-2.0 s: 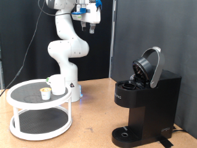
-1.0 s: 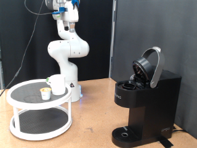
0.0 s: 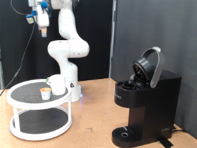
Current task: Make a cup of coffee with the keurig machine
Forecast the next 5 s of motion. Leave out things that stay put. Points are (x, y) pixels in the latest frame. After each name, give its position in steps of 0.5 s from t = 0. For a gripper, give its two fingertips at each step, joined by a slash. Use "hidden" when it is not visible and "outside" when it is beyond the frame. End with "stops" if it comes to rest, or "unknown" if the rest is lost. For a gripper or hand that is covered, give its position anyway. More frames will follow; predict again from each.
gripper: (42, 34)/(43, 36) (41, 36)/(45, 38) (44, 49)/(50, 51) (42, 51)/(50, 52) (41, 58)/(48, 60) (40, 68)/(48, 72) (40, 77)/(47, 81) (41, 84)/(49, 88) (41, 87)/(49, 92) (41, 89)/(48, 94) (43, 90)/(47, 94)

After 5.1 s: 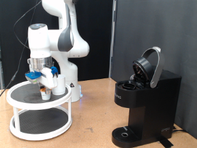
white coffee pod with orange top: (46, 93) (44, 84) (42, 75) (42, 69) (56, 64) (72, 59) (87, 51) (99, 46) (107, 43) (115, 42) (118, 44)
gripper: (43, 90)/(47, 93) (44, 87)/(48, 89) (40, 74)/(43, 76) (37, 65)/(41, 66) (53, 63)/(56, 63) (67, 59)/(70, 59) (83, 49)/(85, 49) (94, 48)/(97, 47) (103, 43)/(106, 43) (112, 42)/(115, 42) (113, 43)/(116, 43)

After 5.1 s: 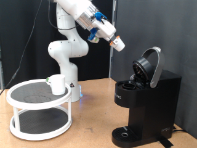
white coffee pod with orange top: (118, 44) (121, 56) (123, 69) (125, 77) (127, 80) (128, 84) (129, 87) stops
gripper: (113, 43)/(116, 44) (117, 55)/(121, 56) (120, 67)/(123, 69) (122, 76)/(125, 79) (124, 79)/(127, 82) (123, 79)/(128, 84) (124, 76)/(130, 81) (119, 65)/(126, 69) (120, 56)/(127, 58) (120, 41)/(126, 41) (129, 32)/(135, 32)

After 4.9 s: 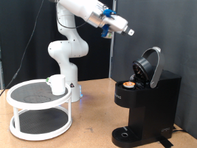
black Keurig lid with silver handle: (148, 67) (148, 67) (148, 67) (148, 67) (148, 67) (148, 67) (148, 67) (147, 67) (144, 68) (139, 71) (136, 77)
gripper: (126, 35)/(131, 35) (139, 30)/(146, 31) (146, 29)/(154, 30) (157, 30)/(167, 30) (164, 33)/(175, 34) (163, 39)/(173, 40) (162, 45)/(165, 45) (160, 49)/(160, 49) (152, 48)/(152, 48) (135, 52)/(135, 52) (121, 64)/(121, 64)

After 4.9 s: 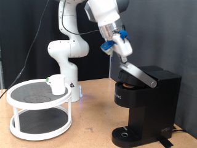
black Keurig lid with silver handle: (136, 76) (135, 81) stops
gripper: (124, 61)/(124, 61) (116, 78)/(116, 78) (116, 79)/(116, 79) (117, 77)/(117, 77) (123, 63)/(123, 63) (119, 64)/(119, 64) (114, 63)/(114, 63) (105, 63)/(105, 63) (95, 60)/(95, 60) (86, 57)/(86, 57) (70, 54)/(70, 54)

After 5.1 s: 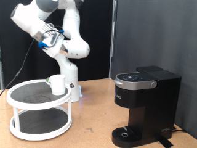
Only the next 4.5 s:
gripper: (67, 53)/(67, 53) (64, 54)/(64, 54) (55, 56)/(55, 56) (51, 59)/(51, 59) (50, 65)/(49, 65) (50, 68)/(44, 72) (50, 74)/(42, 79) (51, 78)/(43, 83) (52, 80)/(45, 85) (50, 82)/(47, 84)

